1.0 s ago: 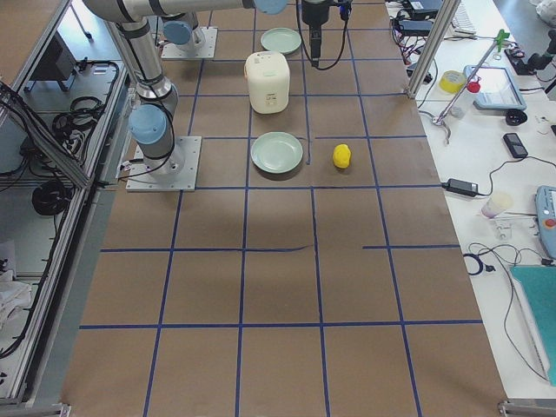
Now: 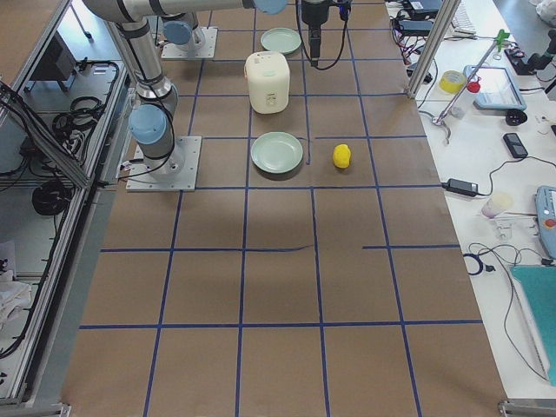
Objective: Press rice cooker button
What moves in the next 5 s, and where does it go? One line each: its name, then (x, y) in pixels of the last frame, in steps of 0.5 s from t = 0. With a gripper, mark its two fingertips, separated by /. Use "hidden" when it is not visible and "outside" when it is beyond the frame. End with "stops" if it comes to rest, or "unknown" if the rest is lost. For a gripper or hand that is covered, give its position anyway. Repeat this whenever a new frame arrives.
cream rice cooker: (268, 82) (268, 82) (268, 82) (268, 82) (268, 82) (268, 82) (268, 82) (268, 80) (267, 74) (267, 67) (267, 65)
black robot gripper: (314, 67)/(314, 65) (311, 67)/(311, 66) (306, 68)/(306, 66) (291, 70)/(291, 68) (277, 72)/(277, 70) (275, 72)/(275, 70) (274, 72)/(274, 70) (276, 71)/(276, 70) (291, 67)/(291, 65) (306, 62)/(306, 60) (310, 61)/(310, 59)

